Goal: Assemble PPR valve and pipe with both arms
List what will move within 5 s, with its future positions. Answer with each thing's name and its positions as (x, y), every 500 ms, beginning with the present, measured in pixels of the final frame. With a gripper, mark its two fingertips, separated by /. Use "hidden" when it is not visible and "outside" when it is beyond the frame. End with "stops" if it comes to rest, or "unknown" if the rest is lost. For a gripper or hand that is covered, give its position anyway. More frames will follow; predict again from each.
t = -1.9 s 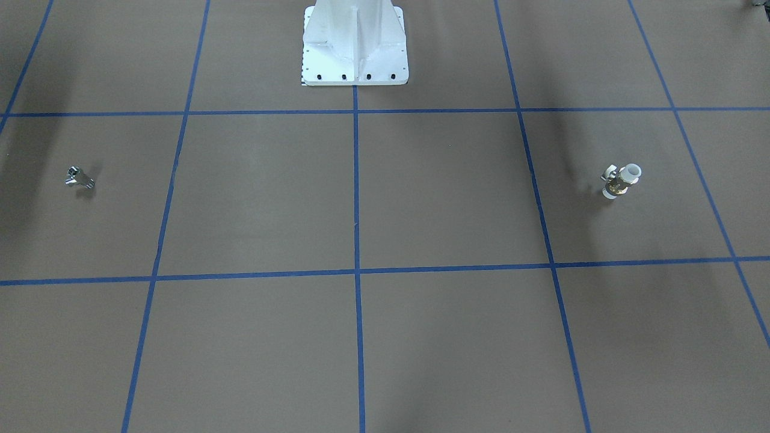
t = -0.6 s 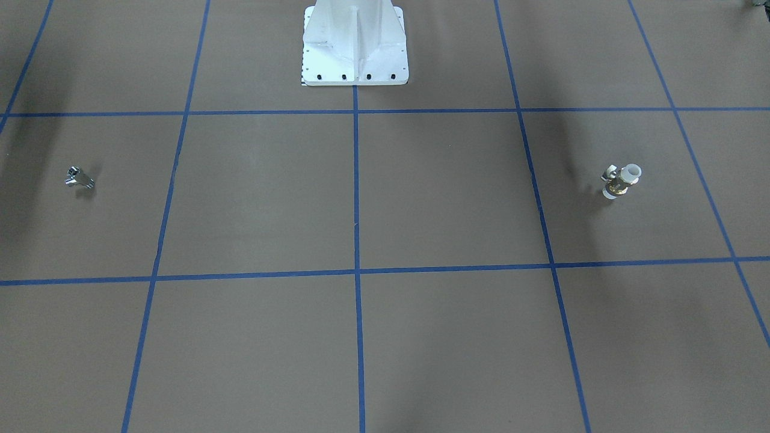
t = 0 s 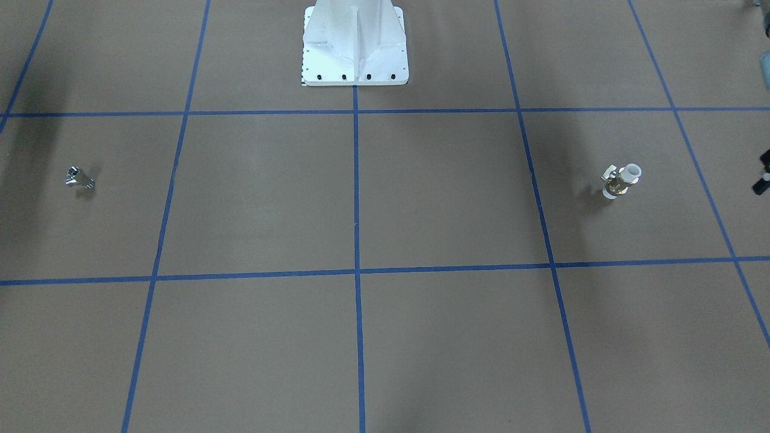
white and brass PPR valve: (621, 180) (621, 180) (621, 180) (621, 180) (621, 180) (621, 180) (621, 180) (619, 181) (597, 189) (576, 196) (535, 200)
robot's left gripper: outside/(764, 193) (697, 217)/(654, 201) (664, 184)/(625, 170) (657, 169)/(619, 157) (646, 177)/(606, 165) (651, 180)/(613, 168) (644, 180)/(617, 172) (641, 181)/(617, 173) (636, 177)/(621, 172) (620, 186)/(602, 181) (552, 197)/(533, 193)

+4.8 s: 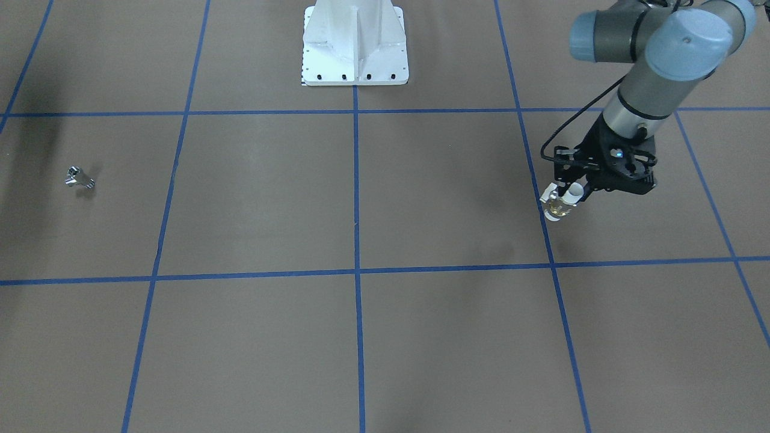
white and brass PPR valve: (562, 201) (482, 199) (421, 202) (362, 206) (356, 210) (352, 215) stops
robot's left gripper: (583, 198)/(564, 194) (483, 193)/(465, 190) (408, 194)/(390, 194) (372, 197)/(355, 198) (365, 206)/(348, 207) (364, 212)/(346, 212) (375, 210)/(336, 210) (411, 179)/(364, 174) (542, 150)/(493, 137) (711, 164)/(657, 147) outside/(727, 157)
robot's right gripper: outside outside outside outside outside outside outside outside outside (8, 166)/outside (53, 163)/(2, 172)

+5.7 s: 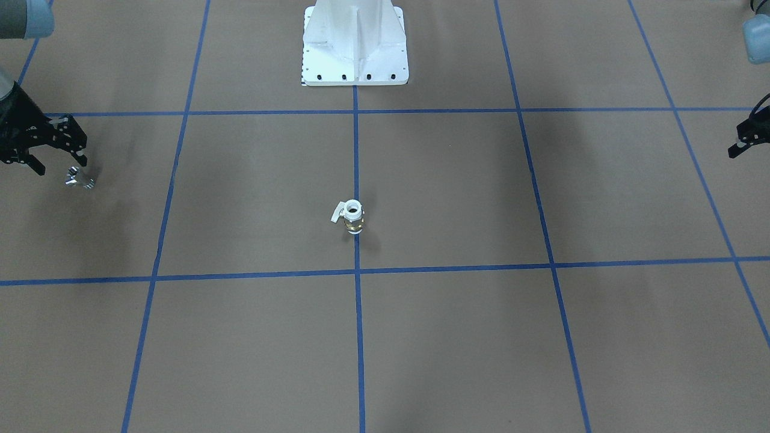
small chrome pipe fitting: (79, 179) (79, 179) (79, 179) (85, 182) (96, 186) (106, 191) (142, 195) (204, 196) (268, 198) (333, 200) (356, 201)
robot's left gripper: outside/(730, 156) outside/(730, 156) outside/(730, 156) outside/(730, 157) outside/(730, 157) outside/(731, 157) outside outside outside stops
robot's right gripper: (89, 163)/(52, 172) (88, 168)/(55, 175) (87, 171)/(57, 178) (91, 171)/(62, 178) (86, 173)/(71, 177) (103, 179)/(89, 183) (140, 197)/(127, 201) (206, 199)/(191, 202) (283, 191)/(268, 193) (354, 202)/(339, 203) (367, 199)/(353, 198)

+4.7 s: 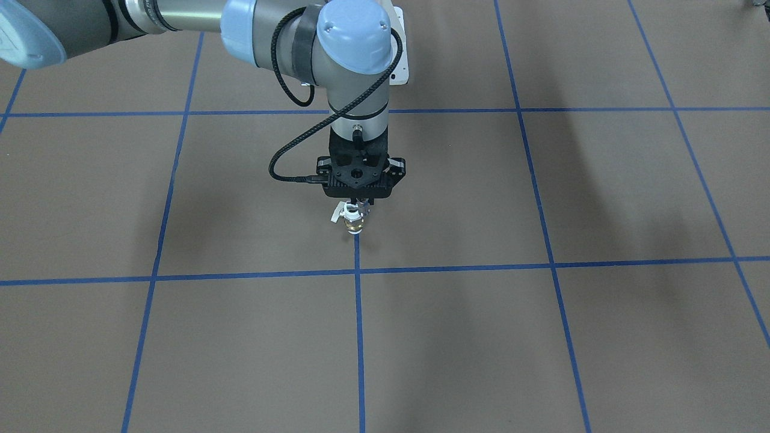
robot's right gripper: (369, 202)/(354, 202) (364, 198)/(350, 197) (360, 198)/(346, 197) (359, 198)/(345, 197) (360, 197)/(347, 196) (360, 196)/(347, 195) (359, 196)/(346, 195) (361, 196)/(344, 195) (376, 193)/(331, 191) (335, 197)/(283, 198) (189, 221)/(131, 231)

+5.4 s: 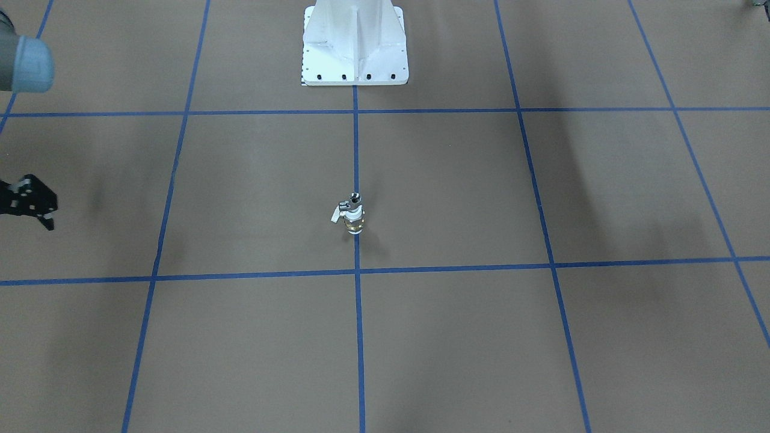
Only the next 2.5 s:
robot's right gripper: (49, 227)/outside outside outside outside stops

